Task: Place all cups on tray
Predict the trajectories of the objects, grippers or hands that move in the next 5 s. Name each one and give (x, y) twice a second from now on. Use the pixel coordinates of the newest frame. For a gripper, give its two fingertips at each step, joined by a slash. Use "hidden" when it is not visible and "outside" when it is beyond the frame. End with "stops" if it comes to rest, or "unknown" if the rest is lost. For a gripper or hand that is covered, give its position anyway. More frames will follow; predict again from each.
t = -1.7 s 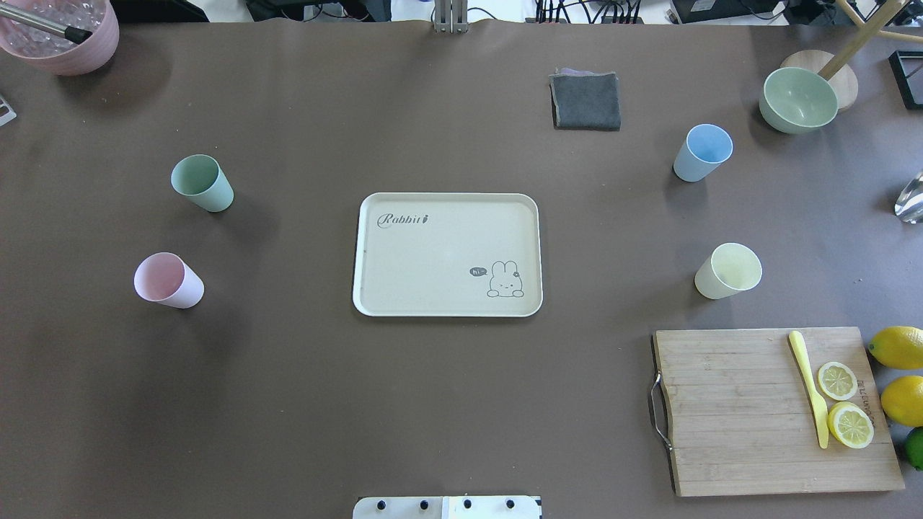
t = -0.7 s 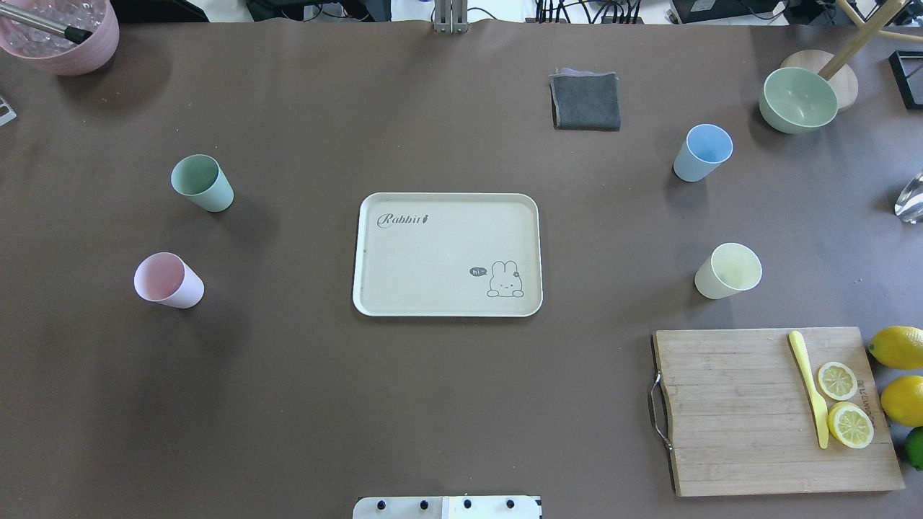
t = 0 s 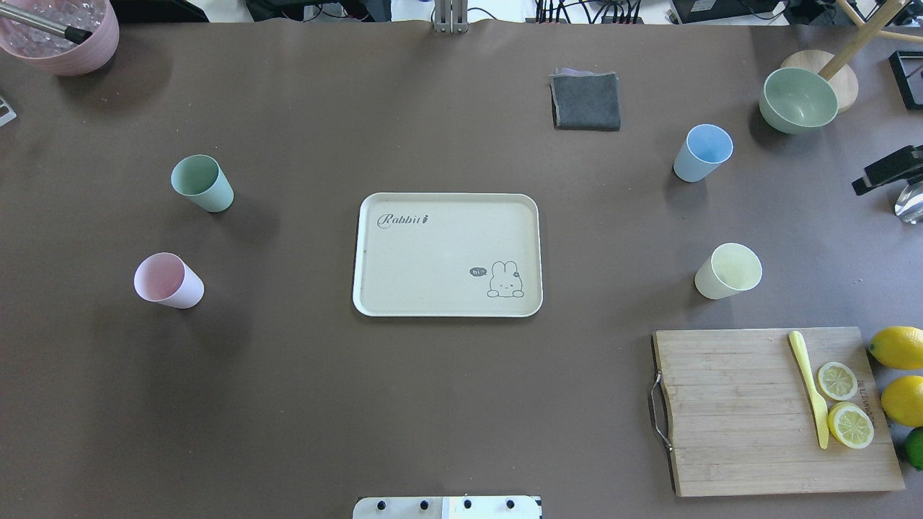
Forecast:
pink cup: (169, 281) (169, 281) (169, 281) (169, 281) (169, 281) (201, 268) (251, 255) (352, 242) (385, 262) stops
pale yellow cup: (728, 271) (728, 271) (728, 271) (727, 270) (700, 259) (600, 256) (518, 258) (506, 268) stops
robot's left gripper: outside outside/(45, 217) (26, 233)/(80, 234) (66, 251)/(119, 251) (117, 277)/(167, 277) (153, 283)/(162, 283) (229, 253)/(230, 252) (329, 247)/(331, 247) (364, 268)/(369, 267) (345, 266)/(388, 258) (313, 240)/(367, 228)
robot's right gripper: (857, 191)/(906, 181) (760, 223)/(807, 215) (730, 253)/(773, 244) (731, 268)/(761, 261) (713, 256)/(714, 256) (599, 244)/(600, 244) (532, 264)/(533, 264) (528, 252)/(544, 251) (614, 164)/(664, 162) (698, 118)/(748, 114) (710, 135)/(760, 131)

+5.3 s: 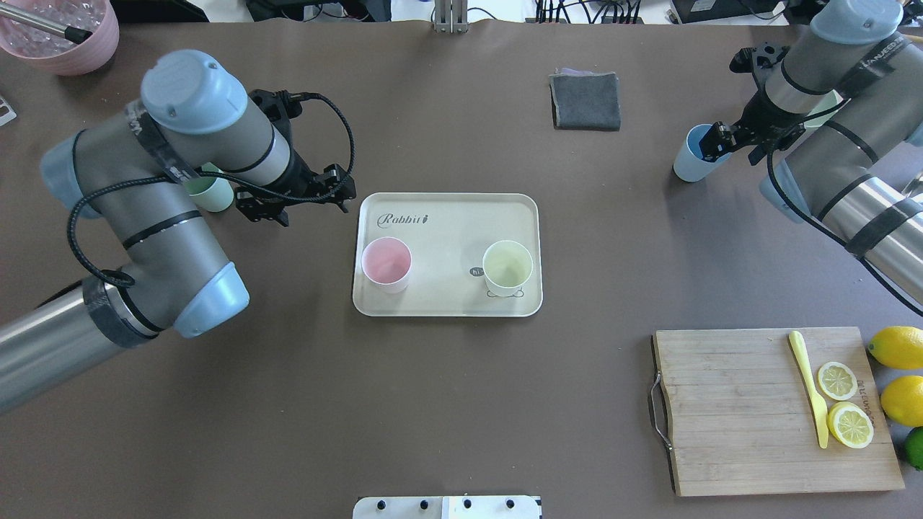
blue cup: (702, 153) (645, 144) (568, 148) (506, 184) (492, 206) stops
green cup: (202, 183) (202, 183) (202, 183) (202, 183) (239, 184) (307, 186) (368, 195) (391, 218) stops
robot's left gripper: (287, 219)/(342, 208) (158, 163)/(215, 165) (111, 156)/(166, 159) (148, 179)/(198, 179) (203, 181)/(216, 180) (274, 158)/(275, 158) (350, 201)/(351, 200) (369, 219)/(375, 218) (317, 189)/(364, 180) (139, 149)/(199, 151) outside
robot's right gripper: (705, 165)/(748, 160) (675, 152)/(686, 152) (580, 149)/(582, 149) (521, 192)/(523, 193) (511, 213)/(516, 213) (512, 178)/(557, 182) (560, 159)/(611, 164) (581, 161)/(632, 166) (599, 151)/(651, 156) (704, 137)/(755, 135) (828, 141)/(881, 130)

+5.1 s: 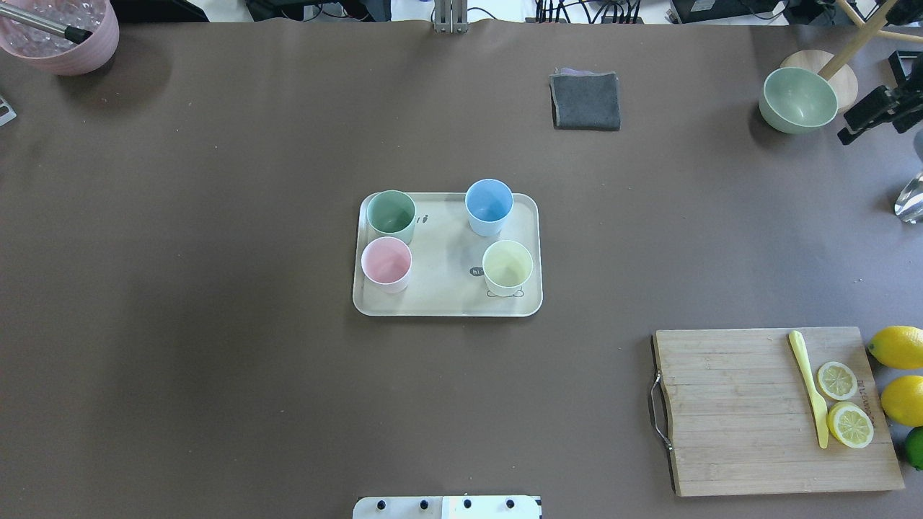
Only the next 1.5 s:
robot's right gripper: (841, 143)/(893, 131) (919, 156)/outside outside outside

